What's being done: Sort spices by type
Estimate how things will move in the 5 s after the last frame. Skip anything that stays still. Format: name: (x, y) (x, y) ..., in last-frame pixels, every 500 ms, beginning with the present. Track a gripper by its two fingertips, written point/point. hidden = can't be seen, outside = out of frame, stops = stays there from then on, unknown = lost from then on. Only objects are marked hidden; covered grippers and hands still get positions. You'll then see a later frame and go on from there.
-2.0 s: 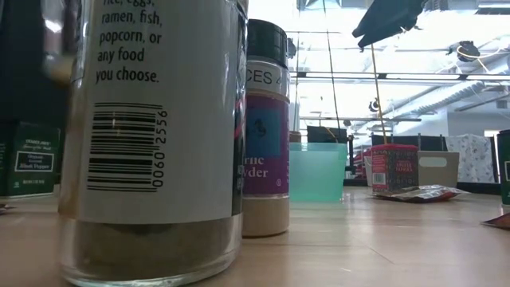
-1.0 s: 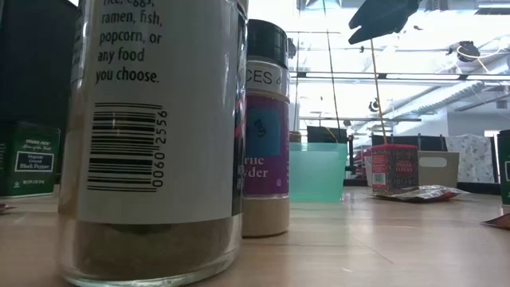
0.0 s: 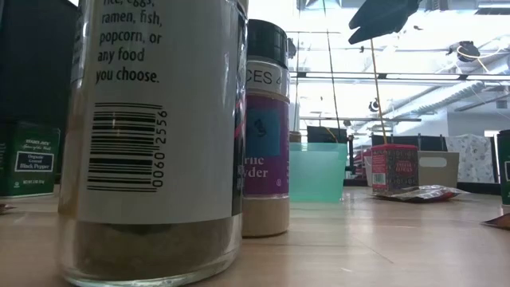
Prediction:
robot's left gripper: outside outside outside (4, 67)/(40, 62) (33, 94)/(58, 96) (26, 117)/(54, 116) (20, 144)/(43, 144) (53, 115)/(67, 115) (116, 94)/(126, 94) (108, 106)/(117, 108) (115, 120)/(124, 120)

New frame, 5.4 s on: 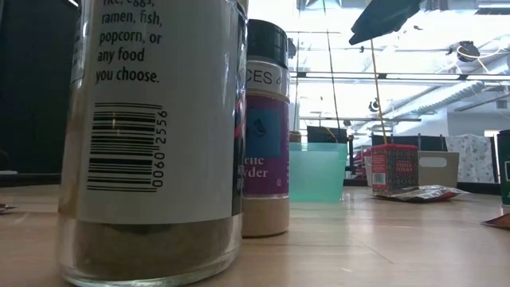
robot's left gripper: (120, 135)/(129, 136) (123, 143)/(132, 144) (123, 144)/(136, 145) (120, 127)/(132, 129) (130, 133)/(131, 133) (128, 149)/(128, 149) (132, 151)/(132, 151) (131, 146)/(131, 146) (122, 148)/(123, 148) (125, 154)/(125, 154) (124, 155)/(125, 156)

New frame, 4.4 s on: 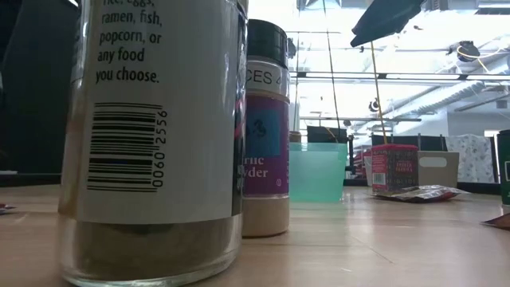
silver foil spice packet: (421, 194) (421, 194) (421, 194) (421, 194) (421, 194) (421, 194) (421, 194) (421, 194) (421, 194) (418, 194) (409, 184)
robot's left gripper: (124, 153)/(124, 154) (125, 156)/(125, 156) (133, 138)/(133, 138) (185, 83)/(185, 83) (204, 48)/(204, 47) (197, 25)/(197, 25) (198, 35)/(198, 35) stops
robot's right gripper: (353, 33)/(352, 44) (353, 33)/(352, 44) (352, 32)/(352, 44) (346, 48)/(350, 62) (345, 47)/(350, 63) (336, 38)/(350, 66) (367, 65)/(391, 93) (415, 121)/(445, 125) (426, 180)/(451, 180) (420, 190)/(434, 192) (421, 190)/(423, 190)

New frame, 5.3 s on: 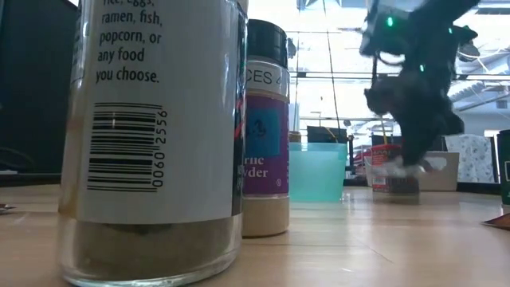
silver foil spice packet: (400, 168) (395, 111) (399, 110) hidden hidden hidden hidden hidden hidden hidden hidden
teal plastic bin: (298, 171) (284, 171) (279, 171) (279, 171) (279, 171) (279, 171) (286, 171) (295, 171) stops
robot's left gripper: (200, 38)/(200, 38) (200, 38)/(200, 38) (200, 37)/(200, 37) (198, 41)/(198, 41) (176, 68)/(176, 68) (160, 125)/(160, 125) (178, 161)/(178, 161) (195, 151)/(195, 151) (178, 145)/(178, 145) (180, 65)/(180, 65) (179, 58)/(179, 58)
robot's right gripper: (406, 164)/(406, 164) (392, 81)/(392, 81) (415, 97)/(415, 96) (406, 123)/(407, 121) (400, 123)/(407, 118) (377, 99)/(386, 95) (360, 89)/(369, 87) (359, 88)/(368, 86) (358, 88)/(367, 86) (359, 84)/(366, 87) (426, 71)/(434, 78)

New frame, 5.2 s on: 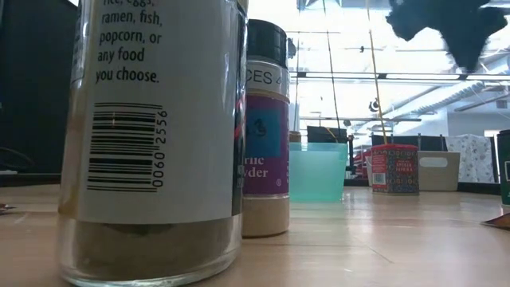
orange turmeric bottle: hidden hidden hidden (386, 187) (369, 186) (360, 186) (358, 186) (347, 187) (341, 187) stops
purple garlic powder bottle: (255, 130) (255, 130) (255, 130) (255, 130) (252, 129) (250, 129) (250, 129) (246, 129) stops
robot's left gripper: (179, 59)/(179, 58) (177, 61)/(177, 60) (177, 63)/(177, 63) (177, 63)/(177, 62) (180, 60)/(180, 59) (182, 58)/(182, 57) (182, 57)/(182, 57) (182, 57)/(183, 56) (185, 53)/(185, 53) (189, 47)/(190, 47) (189, 48)/(189, 47)
robot's right gripper: (467, 67)/(476, 72) outside outside outside (478, 45)/(469, 87) (389, 98)/(361, 115) (422, 172)/(381, 178) (399, 206)/(370, 201) (411, 188)/(410, 188) (384, 84)/(369, 88) (405, 151)/(336, 146)

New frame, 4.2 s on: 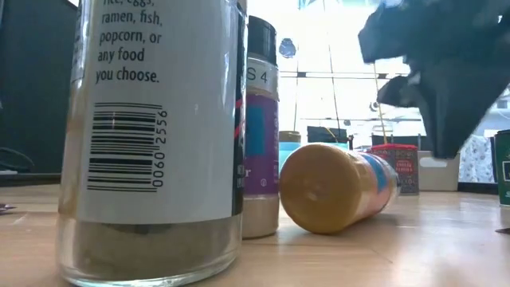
orange turmeric bottle: (341, 187) (341, 187) (341, 187) (343, 186) (328, 154) (300, 101) (273, 49) (269, 48) (266, 48) (263, 48) hidden
purple garlic powder bottle: (244, 128) (244, 128) (244, 128) (232, 128) (224, 128) stops
glass seasoning jar with white barcode label: (155, 134) (155, 134) (155, 134) (147, 134) (143, 135) stops
robot's left gripper: (186, 52)/(186, 52) (189, 48)/(189, 47) (189, 48)/(189, 47) (189, 48)/(189, 47) (192, 44)/(192, 43) (221, 25)/(221, 23) (231, 40)/(239, 43) (239, 48)/(250, 54) (247, 50)/(254, 55) (248, 51)/(253, 54) (251, 38)/(257, 37)
robot's right gripper: (441, 157)/(440, 158) (368, 78)/(331, 86) (397, 194)/(330, 179) (391, 214)/(352, 205) (437, 121)/(402, 124) (320, 59)/(310, 49) (292, 64)/(287, 53) (289, 66)/(285, 56) (282, 65)/(278, 56) (281, 65)/(278, 55) (312, 18)/(315, 17)

